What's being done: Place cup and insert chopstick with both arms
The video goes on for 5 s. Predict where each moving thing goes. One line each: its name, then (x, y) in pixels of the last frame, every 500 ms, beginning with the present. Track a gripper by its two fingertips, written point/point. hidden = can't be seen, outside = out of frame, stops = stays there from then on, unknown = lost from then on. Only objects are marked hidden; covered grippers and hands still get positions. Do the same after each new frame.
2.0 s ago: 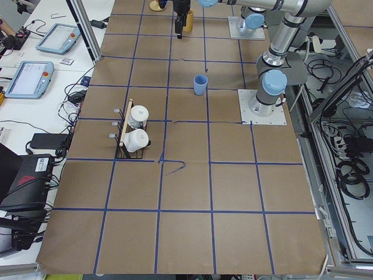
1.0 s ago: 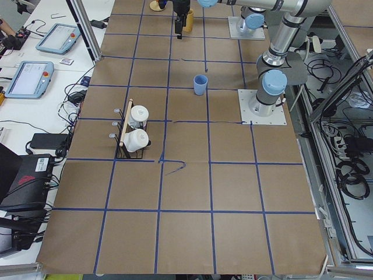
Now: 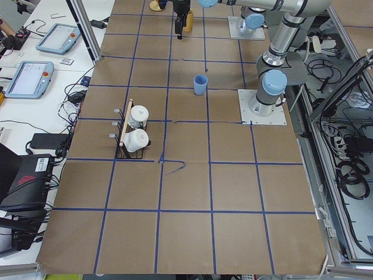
robot's left gripper: (180, 40)/(184, 28) (180, 40)/(183, 29) (181, 42)/(184, 31) (181, 43)/(185, 31) (182, 43)/(185, 31) (182, 43)/(185, 31) (182, 44)/(186, 32) (183, 45)/(186, 33) (184, 46)/(188, 34) stops
robot's right gripper: outside outside outside outside outside outside outside (175, 3)/outside (177, 5)/outside (177, 4)/(177, 1) (178, 4)/(177, 2)

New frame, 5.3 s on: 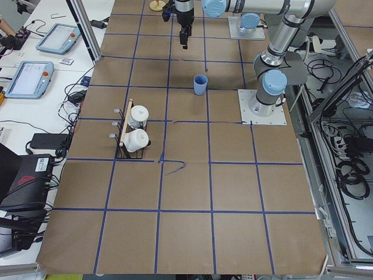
blue cup: (200, 85) (200, 85) (200, 85) (200, 85) (200, 85) (200, 85) (200, 85) (200, 85) (200, 85) (197, 84) (196, 77)
robot's left gripper: (186, 49)/(189, 37) (186, 54)/(190, 42) (186, 54)/(190, 42) (184, 50)/(187, 37) (185, 39)/(186, 27) (186, 38)/(187, 26) (198, 52)/(198, 40) (205, 76)/(206, 67) (201, 80)/(203, 71) (202, 79)/(202, 76) (192, 72)/(192, 71)
robot's right gripper: (177, 4)/(177, 2) (177, 3)/(177, 2) (177, 1)/outside outside outside outside outside stops

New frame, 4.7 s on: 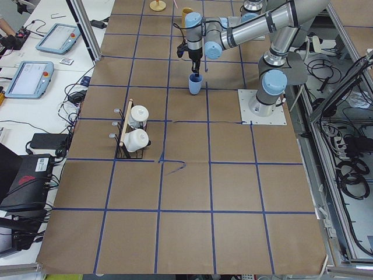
blue cup: (195, 84) (196, 70) (197, 56) (198, 49) stops
pink chopstick: (175, 1) (175, 1) (175, 1) (175, 1) (174, 1) (172, 2) hidden hidden hidden (188, 26) (191, 29)
robot's left gripper: (198, 77)/(198, 76) (188, 60)/(188, 60) (193, 42)/(192, 41) (198, 43)/(198, 41) (195, 41)/(194, 33) (197, 24)/(197, 15) (198, 25)/(199, 15) (182, 38)/(185, 27) (174, 35)/(176, 23) stops
robot's right gripper: outside outside outside outside outside outside outside outside (175, 2)/(175, 1) (184, 12)/(184, 11) (189, 16)/(189, 15)

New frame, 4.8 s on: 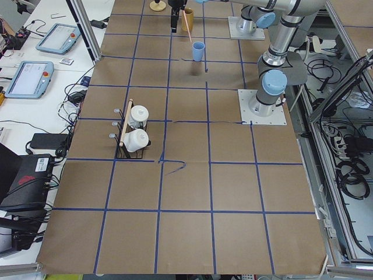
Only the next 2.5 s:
pink chopstick: (188, 26) (194, 32) (194, 38) (193, 43) stops
robot's right gripper: (187, 14)/(187, 13) (189, 18)/(190, 17) (191, 21)/(191, 20) (189, 19)/(191, 13) (183, 6)/outside outside

